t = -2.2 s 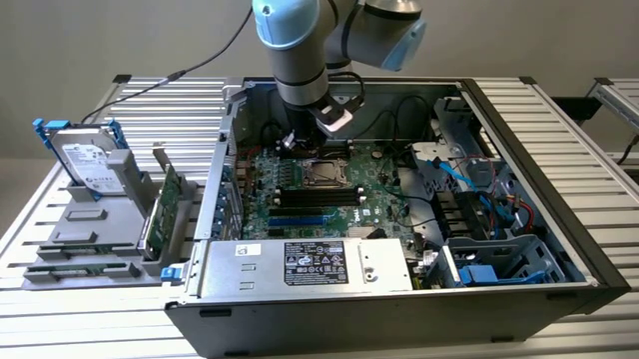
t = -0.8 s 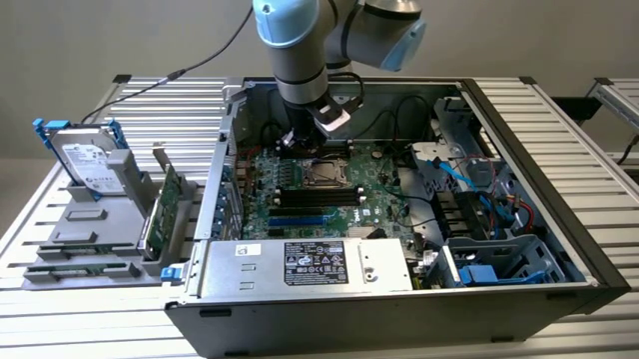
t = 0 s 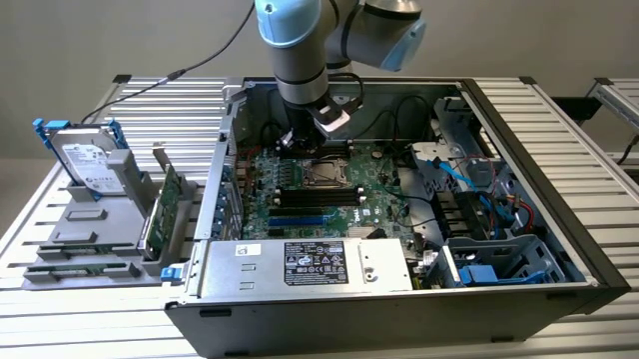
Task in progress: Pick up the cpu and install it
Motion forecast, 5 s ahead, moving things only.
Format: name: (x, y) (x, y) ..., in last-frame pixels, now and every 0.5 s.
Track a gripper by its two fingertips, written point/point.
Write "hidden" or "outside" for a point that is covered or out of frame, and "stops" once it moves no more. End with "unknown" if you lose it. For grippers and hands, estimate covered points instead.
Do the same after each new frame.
gripper: (317, 155)/(317, 155) (316, 155)/(316, 155) (316, 153)/(316, 153) (316, 153)/(316, 153) (313, 150)/(313, 150) (311, 145)/(311, 145) (308, 142)/(308, 142) (307, 141)/(307, 141) (304, 142)/(304, 142) stops

